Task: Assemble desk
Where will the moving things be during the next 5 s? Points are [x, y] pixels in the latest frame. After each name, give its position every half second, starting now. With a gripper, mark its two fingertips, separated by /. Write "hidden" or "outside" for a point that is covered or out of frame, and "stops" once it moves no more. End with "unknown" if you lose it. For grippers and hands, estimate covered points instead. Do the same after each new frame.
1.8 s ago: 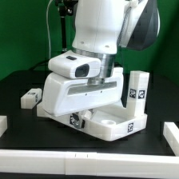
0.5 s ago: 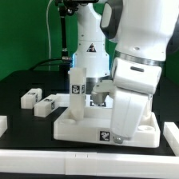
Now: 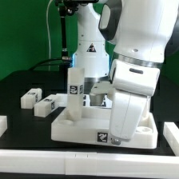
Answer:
white desk top: [105, 127] [115, 134] [121, 137] [123, 139] stops
white desk leg: [75, 92] [76, 97] [80, 100] stops
white desk leg: [143, 97] [150, 100] [154, 102] stops
gripper: [116, 141]/[116, 140] [129, 148]/[129, 146] [134, 155]/[134, 153] [139, 148]/[138, 140] [126, 129]/[126, 115] [115, 125]/[118, 112] [109, 123]/[120, 113] [87, 120]/[113, 114] [59, 113]/[94, 112] [42, 111]/[79, 113] [10, 102]/[42, 106]

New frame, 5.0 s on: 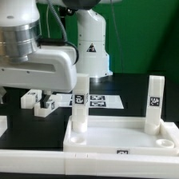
white desk leg: [48, 105] [48, 105] [48, 105] [48, 105] [48, 105] [48, 105] [48, 105] [48, 105] [47, 105] [47, 105] [38, 91]
gripper: [10, 102]/[42, 106] [9, 104]/[40, 107] [9, 102]/[34, 105] [12, 103]/[36, 107] [20, 103]/[41, 107] [22, 102]/[43, 104] [29, 103]/[49, 106] [33, 108]/[53, 111] [38, 110]/[49, 112] [38, 110]/[47, 111] [26, 96]/[37, 96]

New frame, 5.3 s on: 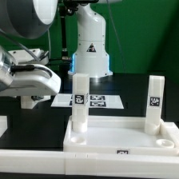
white desk leg: [36, 94] [32, 90] [27, 94] [48, 94] [68, 94] [86, 95] [112, 97] [137, 100] [152, 103] [162, 101] [167, 101]
gripper: [24, 98]/[35, 97] [19, 90]/[31, 89] [13, 88]/[27, 87] [18, 77]/[34, 77] [41, 73]/[58, 73] [63, 73]/[80, 73] [117, 72]/[135, 72] [127, 76]/[146, 76] [149, 79]/[167, 79] [155, 79]/[172, 79] [161, 76]/[177, 76]

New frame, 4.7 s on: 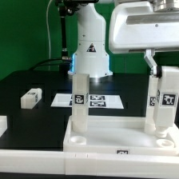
white desk leg: [167, 100] [167, 101] [173, 106] [171, 108] [170, 111] [168, 115] stops
gripper: [161, 76]/[177, 75] [161, 77]/[177, 77] [168, 81]/outside [166, 84]/outside [166, 87]/outside [164, 92]/outside [162, 92]/outside [153, 93]/outside [150, 89]/outside [148, 92]/outside [150, 93]/outside

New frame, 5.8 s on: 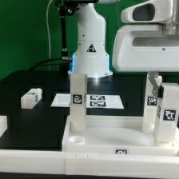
white desk leg: [152, 102] [152, 102] [154, 103] [156, 104] stops
gripper: [162, 96]/outside [162, 96]/outside [160, 96]/[175, 98] [163, 95]/[172, 99] [160, 94]/[176, 101] [157, 93]/outside [155, 95]/outside [153, 96]/outside [160, 96]/outside [162, 96]/outside [162, 96]/outside

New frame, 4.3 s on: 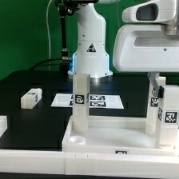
gripper: [162, 96]/[177, 96] [162, 96]/outside [163, 96]/[177, 99] [164, 96]/[176, 100] [154, 95]/outside [153, 96]/outside [153, 97]/outside [159, 97]/outside [163, 97]/[177, 97] [161, 97]/[177, 98] [163, 97]/[177, 100]

